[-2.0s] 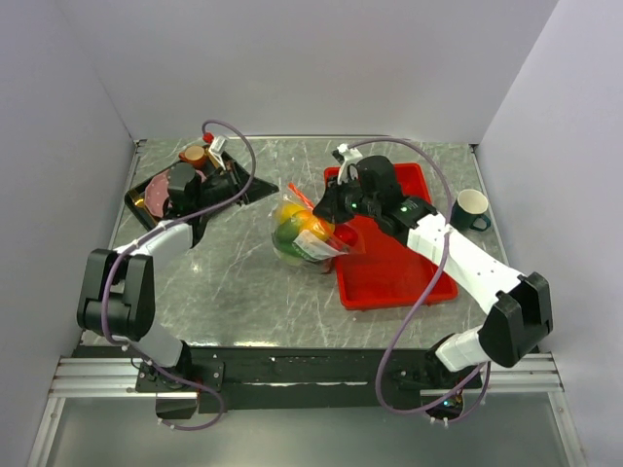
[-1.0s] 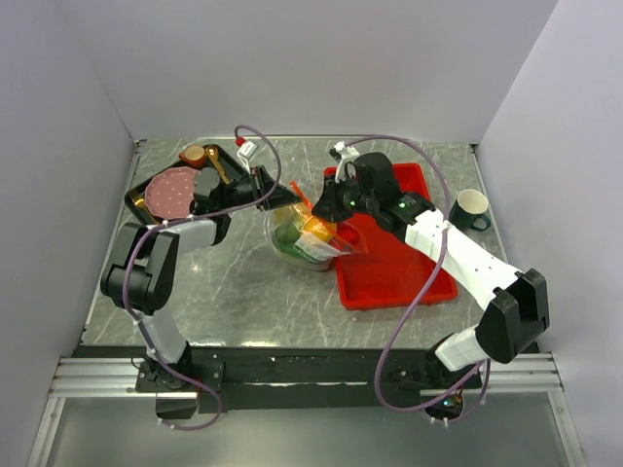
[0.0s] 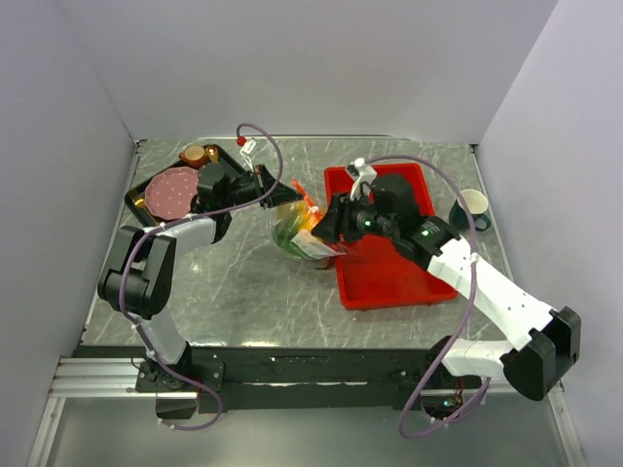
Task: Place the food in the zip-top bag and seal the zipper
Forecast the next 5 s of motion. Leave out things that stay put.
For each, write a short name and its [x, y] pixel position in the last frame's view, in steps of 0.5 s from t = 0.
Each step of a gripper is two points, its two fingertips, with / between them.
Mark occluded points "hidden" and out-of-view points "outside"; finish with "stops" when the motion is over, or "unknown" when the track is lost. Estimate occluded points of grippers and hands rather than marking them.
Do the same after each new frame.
clear zip-top bag of toy food: [309, 229] [308, 225] [307, 222] [292, 206] [289, 200] [281, 208] [269, 208] [270, 213] [271, 221] [265, 218] [263, 217]
robot's left gripper: [303, 196]/[303, 196] [300, 190]/[300, 190] [300, 191]/[300, 191] [298, 193]/[298, 193] [294, 188]/[294, 188] [287, 182]/[287, 182] [263, 168]/[263, 168] [260, 178]/[260, 178] [256, 192]/[256, 192] [242, 187]/[242, 187] [248, 189]/[248, 189]
robot's right gripper: [312, 231]/[325, 227] [305, 232]/[319, 228] [311, 221]/[326, 217] [296, 232]/[305, 231] [287, 232]/[298, 229] [293, 232]/[293, 232] [296, 185]/[296, 185] [301, 200]/[301, 200] [302, 211]/[302, 211] [312, 219]/[332, 208] [288, 215]/[310, 200]

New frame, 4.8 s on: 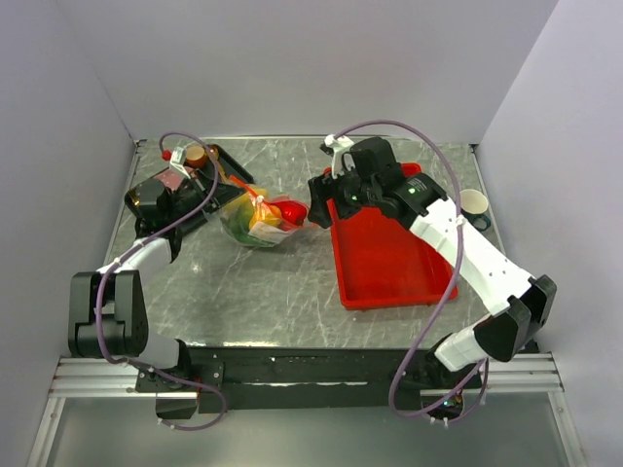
clear zip-top bag of toy food: [262, 217] [264, 217] [266, 218] [266, 218] [266, 218] [267, 219] [268, 219] [274, 225] [281, 229] [289, 230] [293, 232]
robot's right gripper: [308, 217]/[332, 203] [267, 201]/[286, 186] [260, 205]/[270, 196] [262, 204]/[266, 200] [260, 200]/[260, 200] [260, 201]/[261, 200] [262, 203]/[262, 202] [270, 204]/[270, 204] [276, 204]/[276, 204] [286, 200]/[286, 200] [288, 207]/[288, 207]

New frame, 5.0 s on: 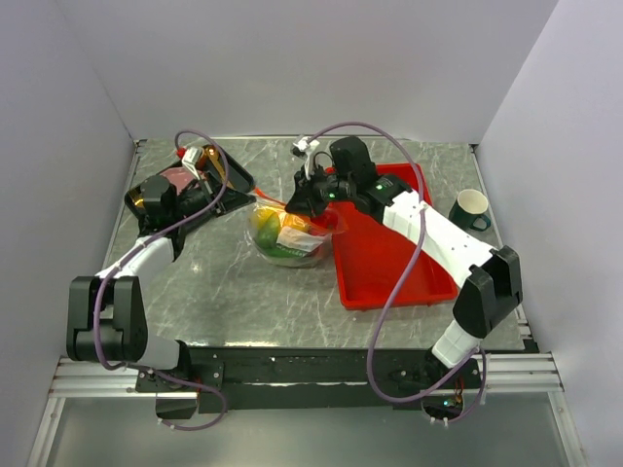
clear zip-top bag of toy food: [293, 233] [294, 235] [297, 237] [306, 239] [306, 241] [306, 242] [303, 239] stops
robot's left gripper: [253, 197]/[253, 197] [253, 201]/[253, 201] [252, 203]/[252, 203] [241, 193]/[245, 190] [272, 192]/[278, 190] [291, 206]/[296, 205] [298, 207]/[298, 207] [290, 207]/[290, 207] [282, 206]/[282, 206] [279, 206]/[279, 206] [276, 206]/[276, 206]
robot's right gripper: [289, 207]/[289, 207] [291, 212]/[291, 212] [292, 213]/[292, 213] [306, 219]/[306, 219] [302, 221]/[302, 221] [303, 219]/[303, 219] [304, 219]/[304, 219] [304, 217]/[304, 217] [301, 213]/[302, 213] [302, 211]/[302, 211] [305, 209]/[305, 209]

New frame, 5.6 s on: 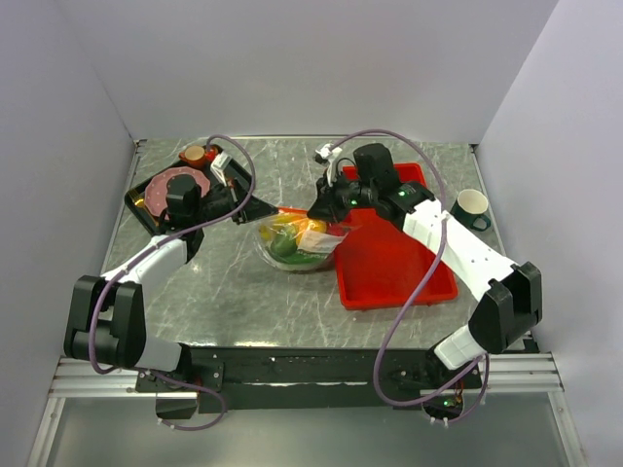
clear zip-top bag of toy food: [302, 238] [310, 239] [329, 246] [344, 251] [342, 251] [330, 248] [308, 237] [305, 240] [291, 237] [283, 234] [280, 232]
red plastic tray: [386, 234] [388, 234] [402, 232] [413, 231] stops
robot's left gripper: [275, 208]/[275, 208] [275, 210]/[275, 210] [249, 192]/[249, 192] [286, 206]/[290, 205] [303, 219]/[305, 217] [317, 226]/[317, 226] [285, 214]/[285, 214] [278, 216]/[278, 216] [275, 215]/[275, 215] [255, 202]/[255, 202] [256, 202]/[256, 202]
robot's right gripper: [312, 213]/[312, 213] [323, 218]/[323, 218] [357, 224]/[357, 224] [340, 229]/[341, 229] [334, 228]/[334, 228] [334, 228]/[334, 228] [320, 219]/[320, 219] [323, 219]/[323, 219] [329, 216]/[329, 216] [364, 218]/[364, 218] [320, 212]/[328, 207]

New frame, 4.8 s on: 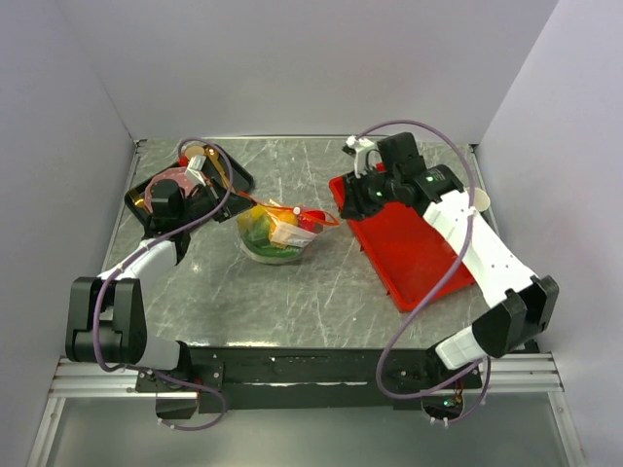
clear zip-top bag of toy food: [281, 233] [278, 232] [279, 232] [279, 232] [277, 230] [322, 213] [318, 213] [304, 217] [284, 237] [291, 228] [301, 234]
robot's left gripper: [256, 202]/[256, 202] [256, 202]/[256, 202] [256, 201]/[256, 201] [256, 201]/[256, 201] [256, 201]/[256, 201] [239, 189]/[253, 183] [226, 183]/[244, 175] [224, 185]/[242, 177] [224, 185]/[242, 176] [224, 185]/[242, 176] [246, 192]/[257, 192]
robot's right gripper: [340, 215]/[347, 211] [309, 220]/[316, 215] [331, 204]/[340, 202] [330, 218]/[338, 218] [325, 223]/[325, 223] [307, 164]/[307, 164] [289, 215]/[289, 215] [307, 181]/[307, 181] [301, 220]/[301, 220] [287, 198]/[287, 198] [295, 208]/[295, 208]

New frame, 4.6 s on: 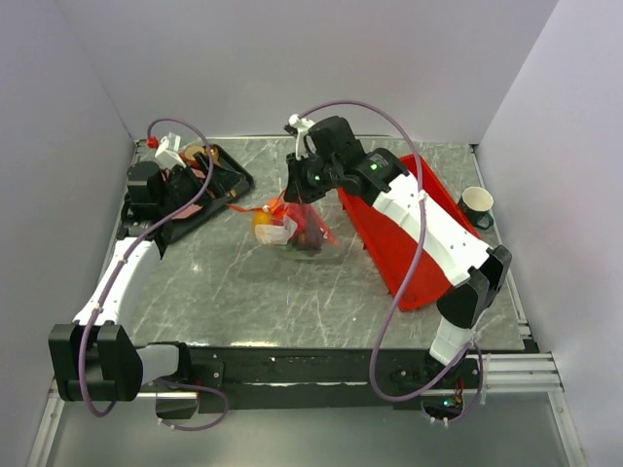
clear zip-top bag of toy food: [293, 227] [302, 235] [310, 235] [320, 234] [323, 234] [319, 233] [314, 233] [313, 237] stops
robot's left gripper: [225, 183]/[243, 176] [250, 197]/[260, 196] [288, 186]/[297, 191] [302, 203]/[311, 211] [307, 208]/[310, 211] stops
robot's right gripper: [285, 198]/[285, 198] [301, 207]/[301, 207] [327, 216]/[327, 216] [346, 205]/[346, 205] [349, 204]/[349, 204] [343, 205]/[353, 202] [332, 195]/[345, 185] [312, 204]/[320, 195] [311, 210]/[315, 203] [310, 210]/[310, 210] [313, 209]/[313, 209]

